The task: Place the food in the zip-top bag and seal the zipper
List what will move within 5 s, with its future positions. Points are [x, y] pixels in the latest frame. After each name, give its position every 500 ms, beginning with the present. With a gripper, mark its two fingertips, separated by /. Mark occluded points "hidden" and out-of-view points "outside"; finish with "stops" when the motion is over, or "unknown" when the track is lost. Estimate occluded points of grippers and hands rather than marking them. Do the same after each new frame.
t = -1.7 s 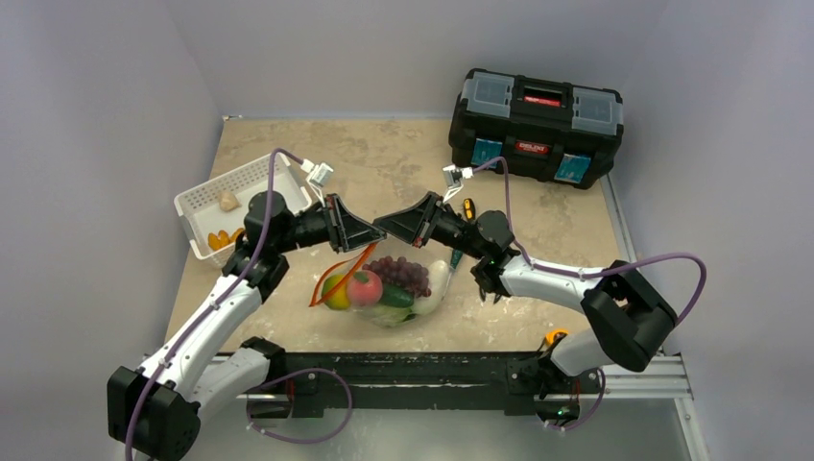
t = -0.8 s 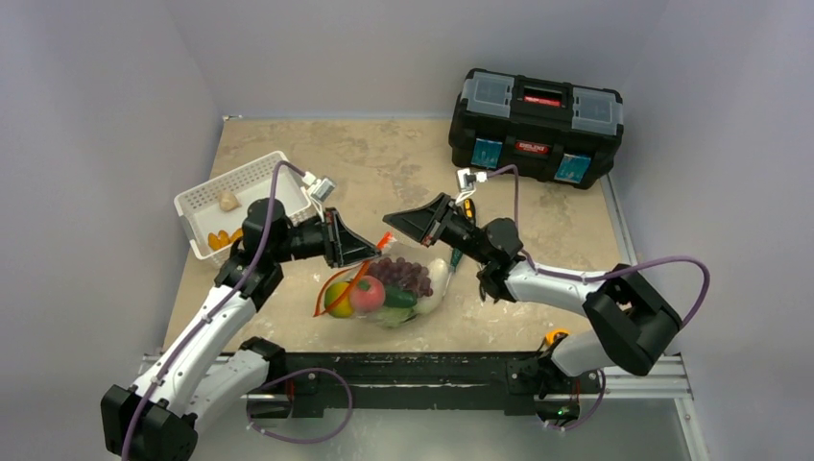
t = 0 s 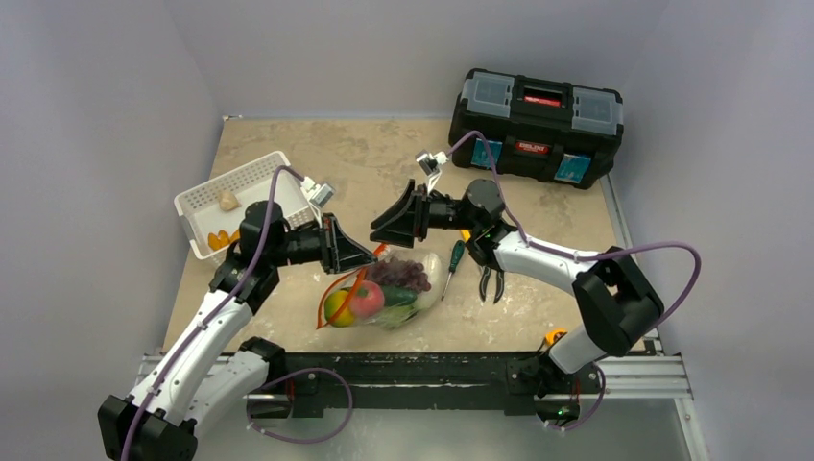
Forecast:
clear zip-top bag of produce with orange zipper: [384, 289] [379, 292] [378, 294] [377, 294] [372, 286] [372, 281] [367, 289] [373, 283] [381, 274] [369, 285] [391, 281]
robot's left gripper: [375, 256]/[376, 257] [375, 255]/[376, 256] [375, 254]/[376, 256] [374, 253]/[376, 254] [374, 245]/[375, 246] [365, 251]/[367, 252] [355, 270]/[357, 272] [358, 273]/[360, 274] [367, 254]/[369, 255] [379, 275]/[381, 276] [379, 267]/[380, 268]
robot's right gripper: [370, 236]/[370, 225] [371, 241]/[370, 236] [372, 247]/[370, 242] [370, 246]/[370, 245] [381, 224]/[381, 223] [395, 209]/[395, 208] [414, 198]/[415, 198] [391, 204]/[401, 192] [398, 216]/[411, 193] [400, 215]/[415, 195] [401, 223]/[415, 200]

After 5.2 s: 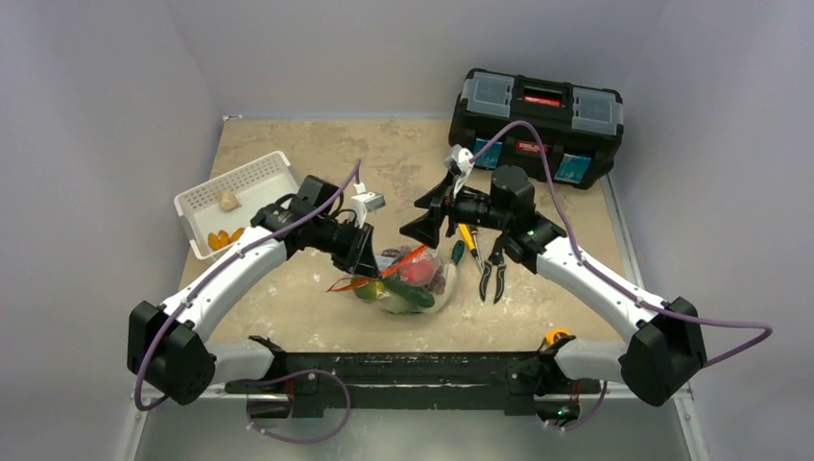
clear zip-top bag of produce with orange zipper: [401, 280] [375, 300] [379, 292] [380, 299] [383, 290] [388, 281] [395, 269] [396, 252] [389, 242] stops
robot's left gripper: [379, 275]/[381, 277] [379, 263]/[380, 265] [377, 266]/[378, 269] [376, 269]/[377, 271] [375, 266]/[376, 268] [369, 260]/[370, 262] [351, 258]/[354, 262] [309, 246]/[325, 256] [290, 243]/[308, 253] [289, 240]/[308, 250] [273, 221]/[298, 231]
robot's right gripper: [400, 229]/[414, 203] [395, 245]/[401, 214] [386, 270]/[382, 241] [382, 271]/[379, 257] [380, 262]/[380, 260] [400, 234]/[401, 233] [408, 227]/[409, 225] [399, 206]/[401, 205] [381, 196]/[390, 193] [383, 188]/[418, 174] [456, 166]/[503, 158]

